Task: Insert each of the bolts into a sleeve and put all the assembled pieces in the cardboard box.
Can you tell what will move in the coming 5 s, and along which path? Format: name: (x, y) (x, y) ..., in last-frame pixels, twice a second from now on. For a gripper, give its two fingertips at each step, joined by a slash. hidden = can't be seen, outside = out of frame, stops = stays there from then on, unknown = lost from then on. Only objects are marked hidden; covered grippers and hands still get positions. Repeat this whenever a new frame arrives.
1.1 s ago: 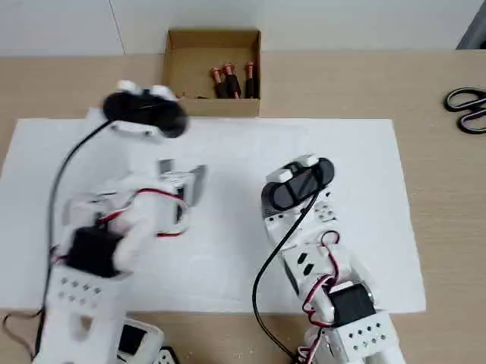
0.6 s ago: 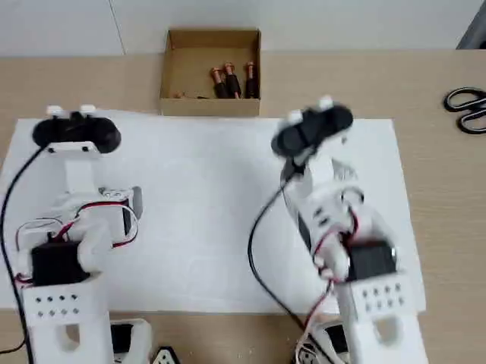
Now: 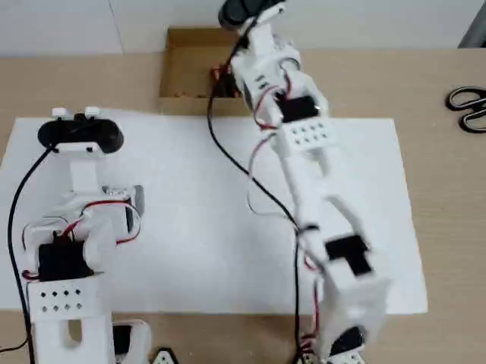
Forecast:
left gripper: (102, 187)/(139, 186) (106, 192)/(142, 191) (106, 192)/(142, 191) (105, 191)/(142, 189) (105, 190)/(141, 189) (110, 192)/(142, 192) (115, 194)/(142, 195) (124, 198)/(146, 202) (131, 209)/(151, 213) stops
right gripper: (241, 58)/(251, 55) (228, 74)/(238, 70) (233, 82)/(247, 77) (237, 70)/(252, 66) (246, 69)/(262, 64) (273, 109)/(291, 106) (301, 150)/(319, 147) (318, 193)/(337, 191) (314, 215)/(333, 211) stops

